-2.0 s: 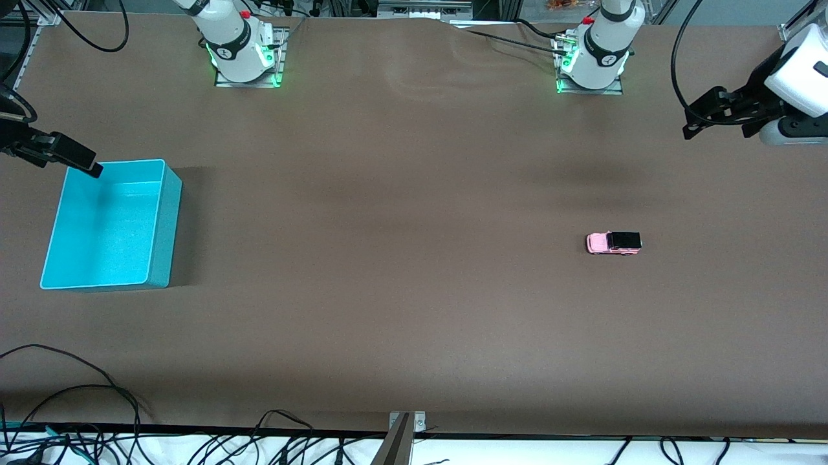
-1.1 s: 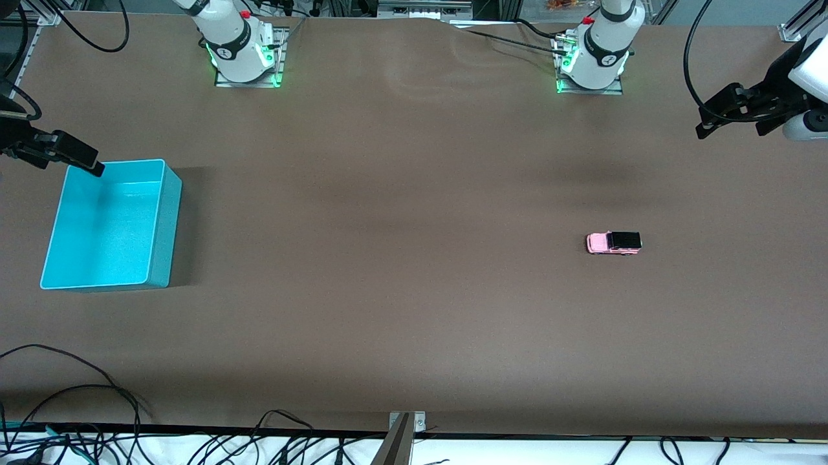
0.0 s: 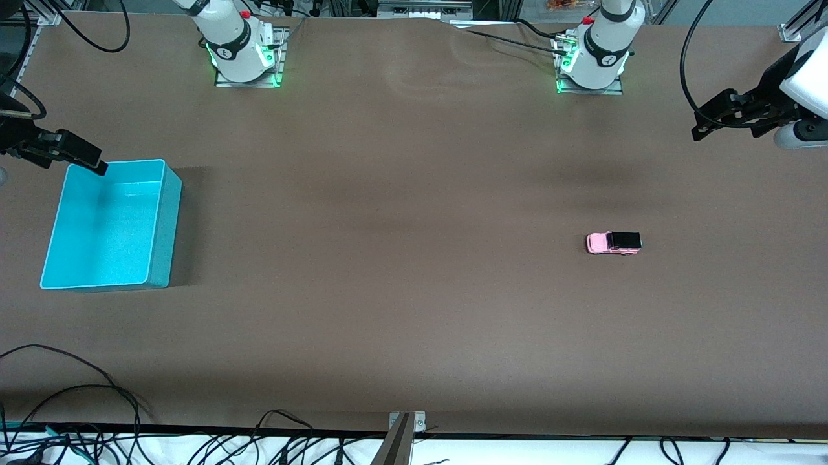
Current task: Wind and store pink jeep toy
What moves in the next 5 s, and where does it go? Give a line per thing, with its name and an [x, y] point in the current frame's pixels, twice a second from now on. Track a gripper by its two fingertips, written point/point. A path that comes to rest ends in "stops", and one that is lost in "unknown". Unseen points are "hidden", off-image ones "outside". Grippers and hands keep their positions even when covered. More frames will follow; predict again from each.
robot's left gripper: [696, 134]/[751, 131] [696, 135]/[750, 131] [696, 135]/[750, 131] [685, 144]/[737, 141] [653, 189]/[699, 187] [623, 215]/[664, 213] [608, 225]/[645, 224] [617, 224]/[651, 242] [617, 219]/[636, 249] [624, 218]/[629, 251] [622, 219]/[627, 252]
robot's right gripper: [52, 164]/[103, 170] [55, 158]/[105, 166] [58, 158]/[108, 165] [61, 159]/[112, 165] [61, 159]/[111, 166] [61, 160]/[111, 167] [63, 163]/[113, 169] [63, 163]/[113, 169] [63, 163]/[113, 169] [67, 170]/[117, 176] [78, 174]/[126, 180]

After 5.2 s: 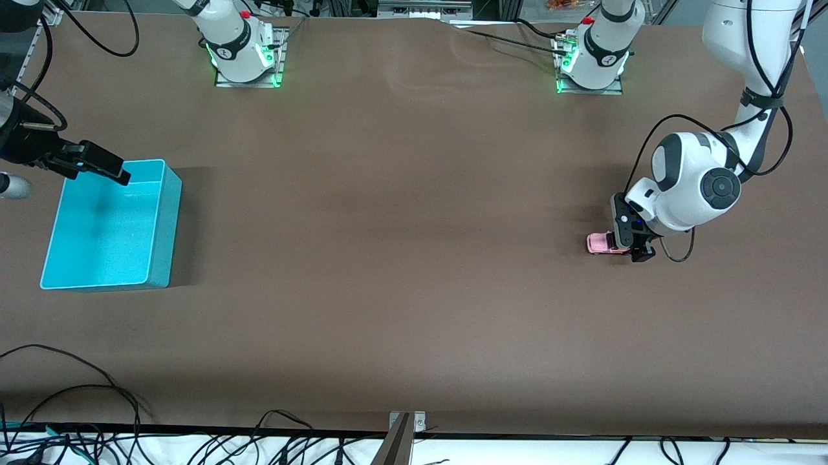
pink toy jeep: [613, 243] [613, 243] [613, 242] [613, 240] [618, 240] [635, 239] [660, 236] [679, 233] [683, 236] [672, 232] [638, 226]
robot's left gripper: [622, 220]/[627, 252] [621, 220]/[626, 252] [619, 224]/[622, 251] [619, 231]/[620, 248] [623, 231]/[625, 248] [641, 230]/[642, 248] [667, 227]/[669, 244] [689, 223]/[690, 240] [695, 227]/[697, 248] [717, 229]/[719, 264] [745, 219]/[747, 258]
robot's right gripper: [79, 175]/[126, 180] [81, 175]/[129, 180] [88, 178]/[135, 182] [94, 181]/[141, 185] [98, 185]/[145, 189] [93, 187]/[141, 191] [94, 186]/[142, 191] [96, 187]/[144, 191] [105, 189]/[151, 194] stops

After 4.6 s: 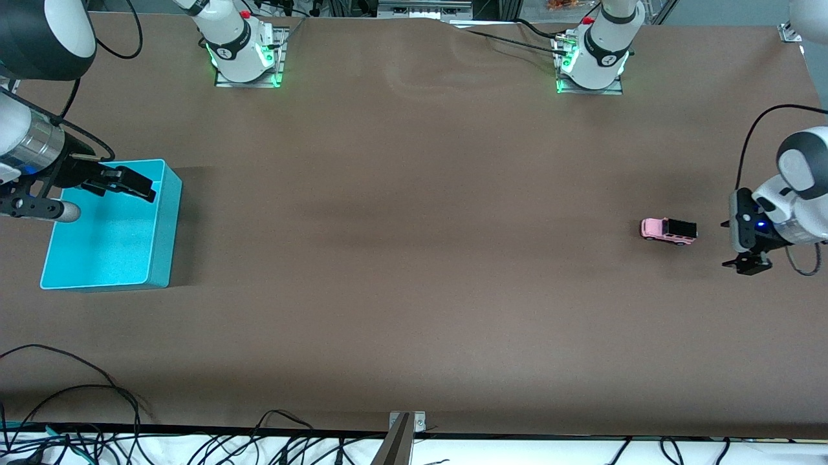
pink toy jeep: [669, 230] [630, 225] [574, 214] [511, 204] [450, 192] [400, 183] [367, 176] [356, 174] stops
robot's left gripper: [726, 228]/[728, 264] [747, 218]/[749, 257] [752, 231]/[759, 271] [751, 231]/[758, 271] [745, 231]/[752, 271] [744, 229]/[753, 270] [743, 227]/[753, 268] [739, 203]/[760, 245] [733, 155]/[772, 192] [721, 126]/[769, 152] [715, 104]/[767, 123]
robot's right gripper: [106, 191]/[151, 197] [108, 193]/[153, 198] [107, 193]/[152, 198] [108, 191]/[153, 197] [81, 168]/[130, 173] [81, 171]/[130, 177] [91, 176]/[141, 181] [107, 179]/[157, 182] [191, 178]/[239, 171] [242, 189]/[280, 172] [314, 185]/[342, 162]

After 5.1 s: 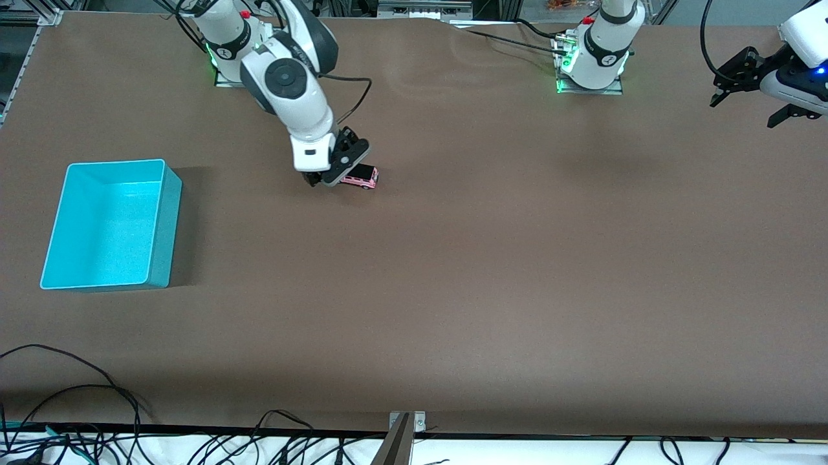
pink toy jeep: [354, 174] [354, 174] [354, 174] [354, 174] [353, 177] [346, 185] [300, 196] [267, 190] [194, 182] [124, 176] [102, 185]
robot's left gripper: [715, 103]/[768, 122] [714, 103]/[767, 120] [715, 97]/[769, 112] [710, 104]/[763, 119] [723, 111]/[777, 125] [738, 121]/[793, 133] stops
robot's right gripper: [324, 182]/[350, 158] [340, 181]/[362, 155] [345, 180]/[362, 154] [351, 182]/[365, 156] [348, 189]/[359, 167] [350, 189]/[358, 175] [296, 198]/[309, 185] [258, 193]/[273, 180] [183, 187]/[197, 171] [116, 184]/[127, 165] [99, 195]/[104, 176]

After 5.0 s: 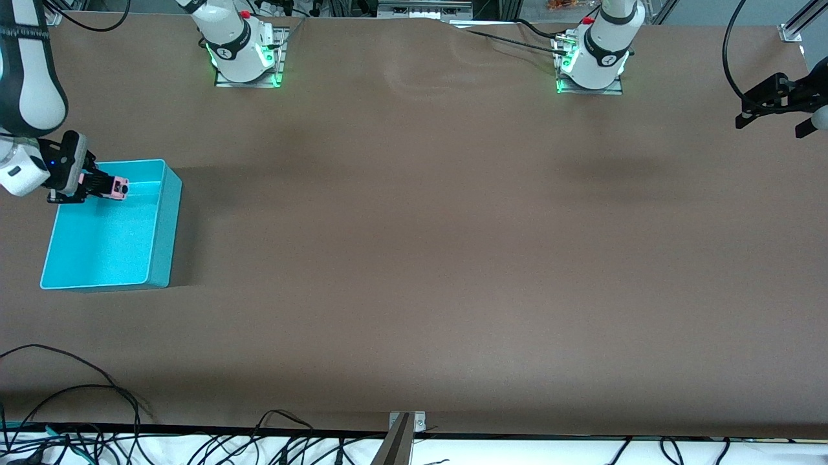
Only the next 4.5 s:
pink toy jeep: [102, 185] [114, 196] [124, 203] stops
robot's right gripper: [99, 195]/[104, 176] [112, 207]/[113, 190] [125, 210]/[126, 193] [120, 215]/[121, 189] [113, 213]/[120, 186] [132, 219]/[152, 194] [116, 210]/[146, 188] [79, 191]/[121, 178] [48, 173]/[103, 167] [40, 153]/[95, 152]

